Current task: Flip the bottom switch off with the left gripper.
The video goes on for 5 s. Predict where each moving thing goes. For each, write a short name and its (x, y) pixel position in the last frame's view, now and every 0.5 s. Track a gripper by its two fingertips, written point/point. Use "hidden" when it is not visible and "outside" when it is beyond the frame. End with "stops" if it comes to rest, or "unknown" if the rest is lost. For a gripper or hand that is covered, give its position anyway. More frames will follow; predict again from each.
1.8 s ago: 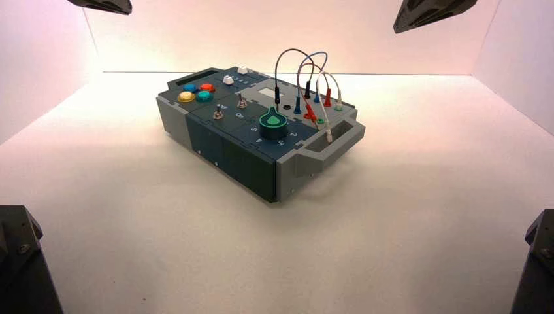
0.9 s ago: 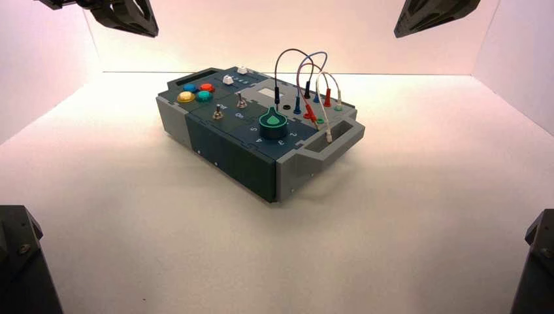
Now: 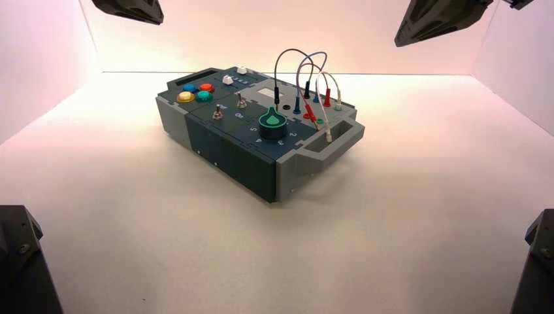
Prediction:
robot's left gripper: (153, 16)/(153, 16) (166, 27)/(166, 27) (174, 24)/(174, 24) (174, 23)/(174, 23) (175, 23)/(175, 23) (173, 19)/(173, 19) (173, 18)/(173, 18) (173, 18)/(173, 18) (173, 18)/(173, 18) (173, 19)/(173, 19) (180, 53)/(180, 53)
robot's right gripper: (411, 39)/(411, 39) (392, 61)/(393, 61) (361, 83)/(361, 83) (342, 87)/(342, 87) (346, 106)/(346, 106) (342, 109)/(342, 109) (354, 111)/(354, 111) (353, 123)/(353, 123) (343, 121)/(343, 121) (339, 133)/(340, 133) (334, 134)/(334, 134)

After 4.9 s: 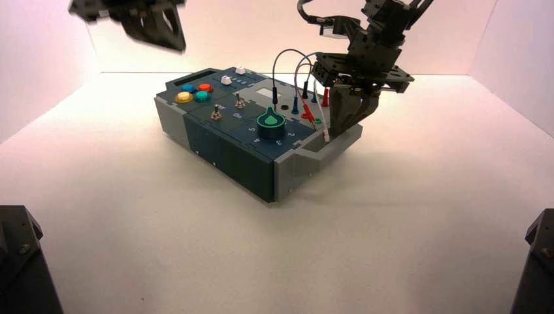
robot's left gripper: (177, 38)/(177, 38) (184, 57)/(184, 57) (192, 75)/(192, 75) (199, 100)/(199, 100) (207, 89)/(207, 89) (219, 87)/(219, 87) (216, 101)/(216, 101) (216, 108)/(217, 108) (221, 107)/(221, 107) (222, 109)/(222, 109) (207, 109)/(207, 109)

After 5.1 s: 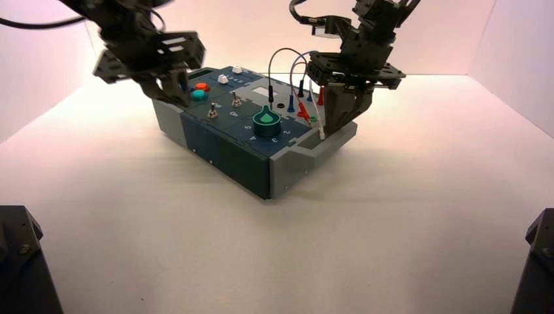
robot's left gripper: (188, 103)/(188, 103) (182, 97)/(182, 97) (196, 99)/(196, 99) (213, 102)/(213, 102) (220, 107)/(220, 107) (215, 106)/(215, 106) (201, 101)/(201, 101) (198, 97)/(199, 97) (199, 95)/(199, 95) (200, 71)/(200, 71) (200, 65)/(200, 65)

